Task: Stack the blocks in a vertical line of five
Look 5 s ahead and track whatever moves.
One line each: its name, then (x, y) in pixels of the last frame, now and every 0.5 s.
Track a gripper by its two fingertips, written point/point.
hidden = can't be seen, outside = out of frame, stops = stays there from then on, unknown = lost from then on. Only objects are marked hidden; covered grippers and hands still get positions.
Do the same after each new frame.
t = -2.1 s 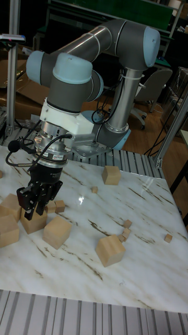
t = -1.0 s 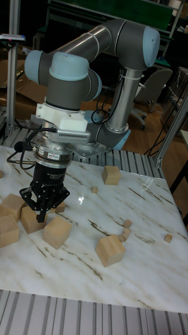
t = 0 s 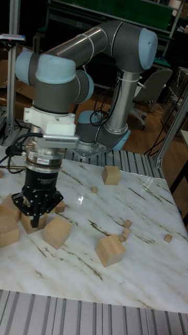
black two-finger gripper: (33, 227)/(36, 226) (16, 231)/(19, 231) (9, 234)/(11, 226) (3, 236)/(4, 222) (1, 238)/(2, 220) (3, 241)/(6, 222) (4, 243)/(9, 223) (4, 238)/(10, 219) (4, 234)/(11, 216) (5, 237)/(11, 218) (6, 239)/(11, 220)

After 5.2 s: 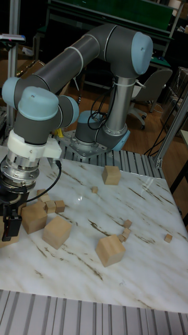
large wooden cube: (6, 231) (9, 230) (11, 230) (14, 228) (20, 224) (35, 223) (45, 221) (49, 217) (50, 217) (51, 217) (52, 217)
black two-finger gripper: (6, 240)/(11, 221) (7, 239)/(12, 221) (7, 238)/(13, 220) (6, 234)/(17, 218) (8, 228)/(26, 215) (22, 225)/(43, 214) (31, 222)/(55, 212) (36, 218)/(59, 208) (37, 218)/(59, 207) (38, 218)/(60, 207) (40, 218)/(61, 206)

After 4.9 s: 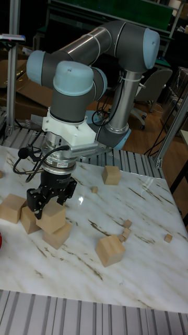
large wooden cube: (51, 217) (57, 215) (62, 214) (65, 213) (62, 214) (63, 216) (63, 218) (60, 217) (59, 217) (60, 216) (60, 216)
black two-finger gripper: (39, 218)/(60, 206) (45, 216)/(65, 205) (50, 214)/(71, 204) (53, 214)/(73, 203) (51, 216)/(69, 204) (52, 218)/(70, 206) (52, 220)/(70, 208) (50, 220)/(67, 207) (49, 220)/(65, 207) (51, 219)/(67, 206) (50, 219)/(67, 206)

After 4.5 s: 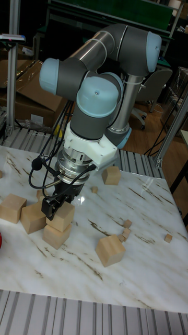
large wooden cube: (60, 216) (60, 216) (60, 217) (60, 218) (60, 218) (60, 219) (60, 220) stops
black two-finger gripper: (51, 219)/(67, 206) (50, 219)/(67, 206) (50, 219)/(67, 206) (50, 220)/(67, 207) (50, 220)/(67, 207) (50, 221)/(67, 208) (50, 222)/(67, 209) stops

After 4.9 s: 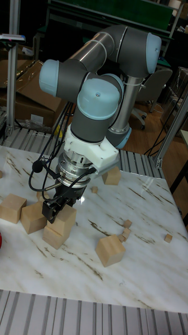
black two-finger gripper: (51, 223)/(68, 209) (51, 223)/(68, 210) (50, 224)/(67, 211) (50, 224)/(67, 211) (50, 224)/(67, 210) (50, 223)/(67, 210) (50, 223)/(67, 210) (50, 224)/(67, 210) (50, 225)/(66, 212) (48, 225)/(66, 210) (47, 224)/(66, 209)

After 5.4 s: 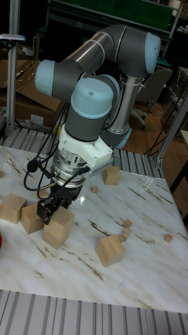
black two-finger gripper: (46, 224)/(65, 208) (47, 223)/(65, 207) (47, 222)/(65, 207) (47, 221)/(65, 206) (48, 222)/(66, 206) (48, 222)/(66, 207) (47, 222)/(66, 207) (47, 221)/(65, 206) stops

